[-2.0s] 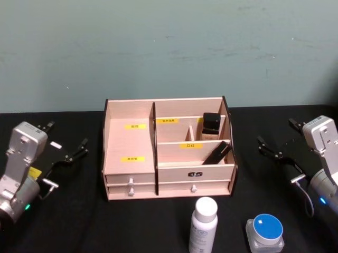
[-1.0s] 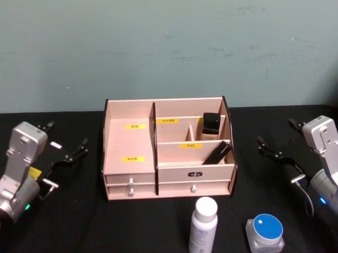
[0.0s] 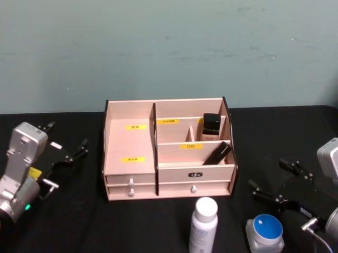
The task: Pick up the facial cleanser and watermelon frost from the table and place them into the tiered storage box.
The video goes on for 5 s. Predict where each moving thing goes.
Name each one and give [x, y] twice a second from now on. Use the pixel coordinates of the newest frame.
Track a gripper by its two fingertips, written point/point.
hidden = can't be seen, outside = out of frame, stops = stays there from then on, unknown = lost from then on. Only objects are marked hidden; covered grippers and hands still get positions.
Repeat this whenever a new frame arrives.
square jar with blue lid: [265, 235] [265, 235] [265, 235] [265, 235] [265, 235] [265, 235] [265, 235] [265, 235] [261, 230] [256, 209] [245, 164]
robot's right gripper: [253, 181]/[283, 161] [263, 213]/[293, 193] [268, 229]/[298, 212] [262, 232]/[290, 214] [258, 234]/[285, 216] [255, 236]/[283, 217] [256, 236]/[283, 218] [259, 233]/[279, 220] [257, 231]/[277, 217] [249, 214]/[269, 200] [242, 163]/[262, 148]

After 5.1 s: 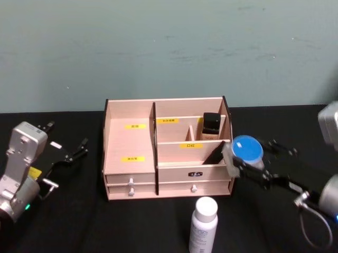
square jar with blue lid: [243, 157] [214, 122] [186, 112] [164, 112] [145, 121] [134, 131] [131, 136] [130, 142] stops
robot's right gripper: [239, 158]/[259, 142] [214, 114]/[231, 97] [183, 107]/[195, 90] [162, 110]/[173, 94] [142, 119]/[153, 102] [131, 131]/[141, 113] [127, 136]/[137, 118] [127, 140]/[136, 122] [127, 137]/[140, 113] [154, 125]/[172, 98] [175, 162]/[196, 132]

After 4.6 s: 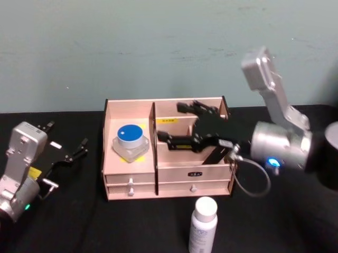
white bottle: [203, 229] [203, 229] [203, 229] [203, 229] [203, 229] [203, 229] [200, 231] [200, 228] [199, 192] [195, 141] [188, 112]
robot's right gripper: [161, 131]/[180, 104] [179, 176]/[200, 145] [188, 212]/[208, 182] [189, 224]/[209, 195] [186, 239]/[206, 210] [185, 241]/[204, 211] [187, 235]/[201, 215] [188, 233]/[201, 215] [187, 201]/[199, 183] [184, 136]/[198, 120] [177, 108]/[190, 93]

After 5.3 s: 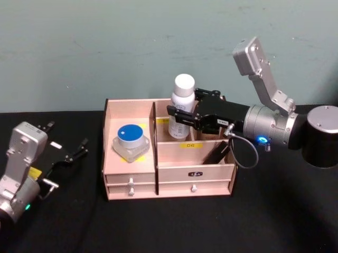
white bottle: [182, 106] [178, 110] [173, 115] [174, 121] [175, 124] stops
robot's right gripper: [171, 105]/[184, 91] [168, 109]/[179, 95] [163, 115]/[174, 102] [165, 122]/[176, 109] [162, 124]/[178, 106] [161, 125]/[180, 104] [155, 108]/[176, 86] [169, 98]/[193, 75] [206, 92]/[235, 72] [248, 103]/[282, 88] [261, 116]/[295, 104]

